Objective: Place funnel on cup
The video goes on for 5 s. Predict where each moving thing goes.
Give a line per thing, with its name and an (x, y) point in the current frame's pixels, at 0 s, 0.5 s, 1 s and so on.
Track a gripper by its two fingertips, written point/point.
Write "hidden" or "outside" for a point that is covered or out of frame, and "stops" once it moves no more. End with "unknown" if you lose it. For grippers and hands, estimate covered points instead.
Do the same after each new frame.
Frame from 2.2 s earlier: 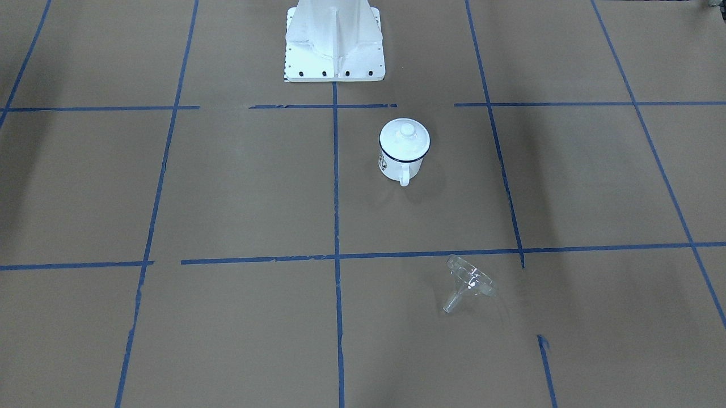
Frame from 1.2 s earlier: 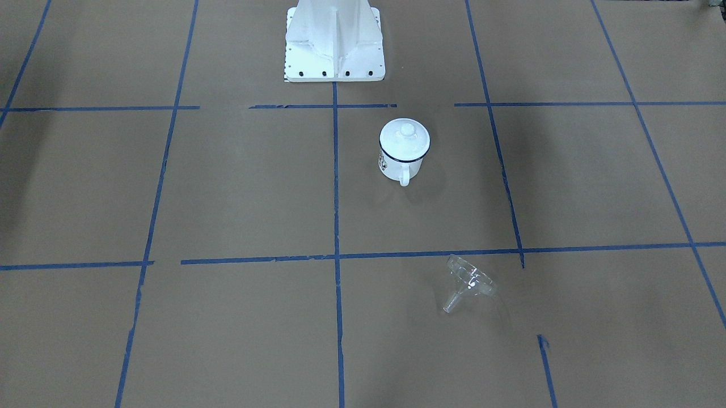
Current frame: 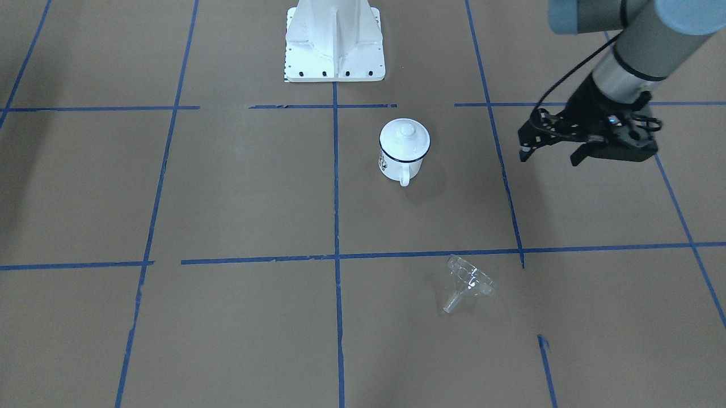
white round lid: (405, 138) (405, 138) (405, 138) (405, 138) (405, 139) (406, 139) (411, 140) (438, 143) (464, 146) (472, 156) (472, 169)
robot's left gripper: (574, 163)/(527, 159) (471, 135)/(428, 137) (433, 118)/(392, 124) (427, 122)/(390, 128) (425, 126)/(393, 132) (422, 128)/(395, 132) (417, 128)/(403, 130) (440, 120)/(424, 123) (479, 126)/(463, 127) (490, 160)/(475, 161) (493, 170)/(478, 171)

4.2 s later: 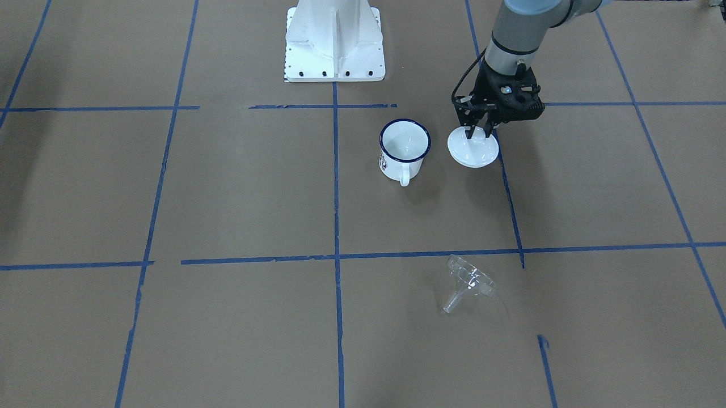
white round lid: (473, 147) (472, 161) (471, 174) (471, 180) stops
clear funnel: (468, 282) (468, 282) (468, 282) (468, 282) (468, 282) (468, 282) (468, 282) (465, 286) (463, 284) (461, 252) (450, 185)
robot's left gripper: (485, 138)/(470, 139) (491, 166)/(477, 167) (495, 170)/(476, 171) (510, 169)/(470, 172) (490, 193)/(455, 206) (478, 238)/(458, 260) (483, 274)/(472, 299) (478, 284)/(469, 304) (464, 293)/(463, 294) (465, 268)/(464, 270) (464, 184)/(463, 185)

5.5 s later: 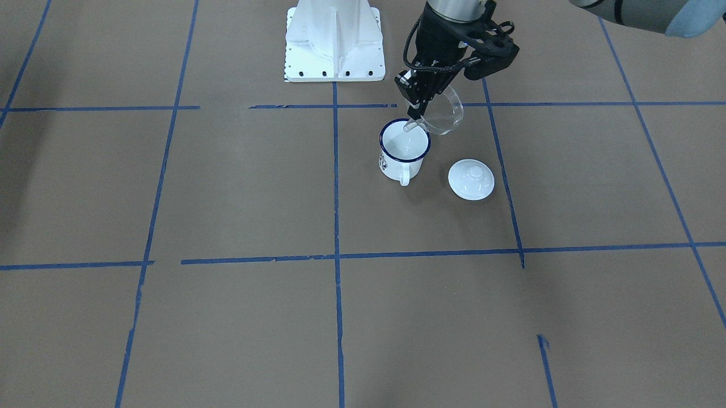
clear funnel: (438, 112) (427, 117) (420, 122) (414, 126) (411, 129) stops
robot's left gripper: (417, 119)/(415, 120) (403, 125)/(401, 126) (399, 140)/(397, 141) (394, 135)/(391, 137) (411, 126)/(377, 142) (411, 117)/(371, 129) (459, 146)/(412, 148) (570, 176)/(519, 176) (718, 179)/(664, 175) outside outside

